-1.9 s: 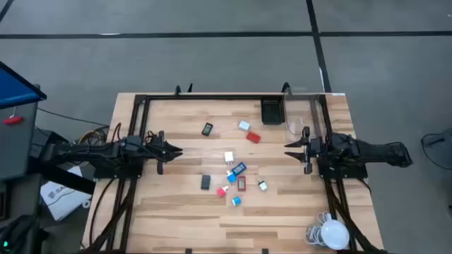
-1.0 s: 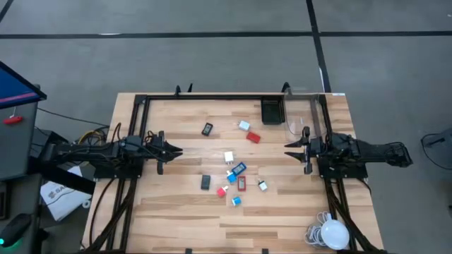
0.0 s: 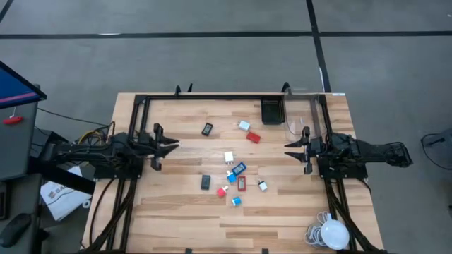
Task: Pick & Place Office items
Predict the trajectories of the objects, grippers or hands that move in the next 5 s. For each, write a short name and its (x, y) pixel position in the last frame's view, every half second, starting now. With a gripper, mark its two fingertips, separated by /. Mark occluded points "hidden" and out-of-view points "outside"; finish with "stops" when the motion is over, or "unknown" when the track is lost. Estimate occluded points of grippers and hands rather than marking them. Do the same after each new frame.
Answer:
robot's left gripper: (178, 140)/(178, 144) (168, 120)/(167, 121) (172, 120)/(171, 120) (179, 114)/(179, 115) (173, 98)/(177, 105) (163, 122)/(172, 132) (195, 126)/(204, 131) (201, 128)/(213, 133) (200, 127)/(213, 132) (200, 131)/(212, 137) (203, 132)/(209, 135)
robot's right gripper: (285, 152)/(285, 146) (285, 151)/(285, 146) (299, 130)/(298, 126) (317, 109)/(313, 108) (329, 94)/(326, 91) (327, 83)/(327, 80) (327, 82)/(327, 78) (336, 76)/(335, 72) stops

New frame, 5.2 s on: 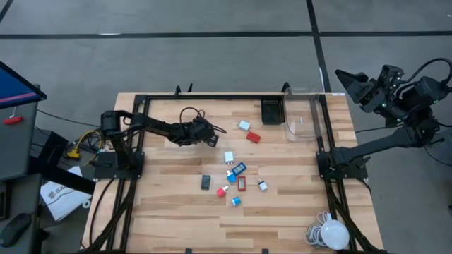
black rectangular stamp: hidden hidden (223, 144) (225, 134) (225, 134) (225, 135) (225, 137) (238, 134) (258, 126) hidden hidden
robot's left gripper: (204, 133)/(209, 135) (209, 136)/(213, 139) (218, 145)/(218, 148) (221, 137)/(219, 138) (221, 138)/(219, 140) (221, 139)/(219, 140) (221, 139)/(218, 141) (219, 133)/(215, 136) (190, 109)/(190, 114) (186, 120)/(186, 124) (192, 129)/(192, 134)
robot's right gripper: (338, 77)/(335, 72) (332, 81)/(330, 75) (287, 125)/(287, 112) (254, 134)/(254, 118) (232, 140)/(231, 125) (226, 143)/(224, 128) (226, 139)/(225, 133) (231, 140)/(230, 136) (265, 124)/(266, 121) (272, 94)/(274, 93) (272, 104)/(274, 103)

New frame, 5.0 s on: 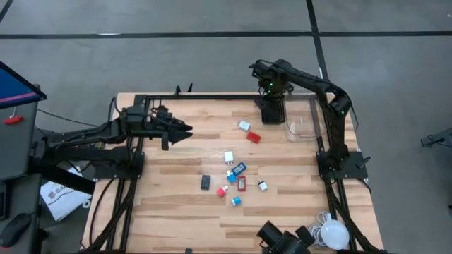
plain red stamp: (253, 138) (253, 138) (253, 138) (253, 138) hidden (253, 138) (253, 138) (253, 137) (254, 137) hidden (248, 129)
robot's right gripper: (272, 104)/(274, 103) (273, 100)/(275, 99) (267, 100)/(270, 98) (249, 128)/(252, 122) (251, 141)/(258, 133) (251, 141)/(257, 132) (250, 142)/(255, 133) (250, 140)/(255, 132) (252, 142)/(256, 136) (242, 146)/(245, 142) (244, 125)/(248, 121)

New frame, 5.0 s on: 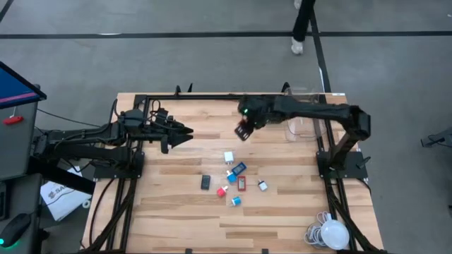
plain red stamp: (248, 129) (262, 115) (274, 104) (274, 107) stops
robot's right gripper: (244, 125)/(248, 121) (270, 96)/(276, 94) (268, 105)/(274, 103) (270, 106)/(275, 104) (268, 106)/(275, 102) (258, 129)/(265, 124) (257, 171)/(256, 161) (248, 171)/(242, 162) (241, 172)/(235, 164) stops

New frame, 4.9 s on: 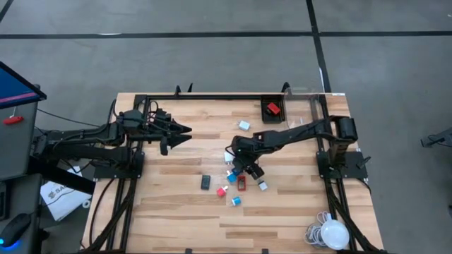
blue labelled stamp: (239, 169) (239, 169) (237, 168) hidden hidden hidden hidden (266, 111) stops
robot's right gripper: (242, 172)/(236, 163) (242, 172)/(236, 163) (242, 169)/(240, 164) (247, 160)/(248, 154) (256, 121)/(261, 118) (270, 100)/(275, 99) (265, 110)/(270, 109) (264, 108)/(272, 106) (256, 113)/(263, 110) (245, 159)/(252, 155) (241, 179)/(252, 178)

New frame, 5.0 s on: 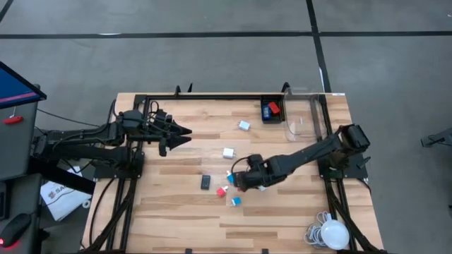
red labelled stamp: (242, 183) (242, 183) hidden hidden hidden hidden (273, 103) (274, 106) (273, 108) (273, 111) (272, 114)
robot's left gripper: (192, 132)/(191, 139) (189, 135)/(187, 141) (183, 139)/(178, 146) (180, 144)/(174, 152) (180, 145)/(173, 152) (182, 137)/(177, 145) (184, 120)/(183, 127) (184, 117)/(184, 124) (184, 119)/(183, 125) (184, 119)/(183, 125) (186, 130)/(186, 136)
robot's right gripper: (241, 179)/(252, 178) (234, 188)/(245, 187) (234, 188)/(245, 190) (240, 185)/(250, 187) (243, 184)/(249, 184) (255, 140)/(262, 140) (272, 101)/(278, 100) (273, 106)/(279, 105) (270, 108)/(276, 108) (267, 109)/(276, 108) (257, 116)/(266, 114)

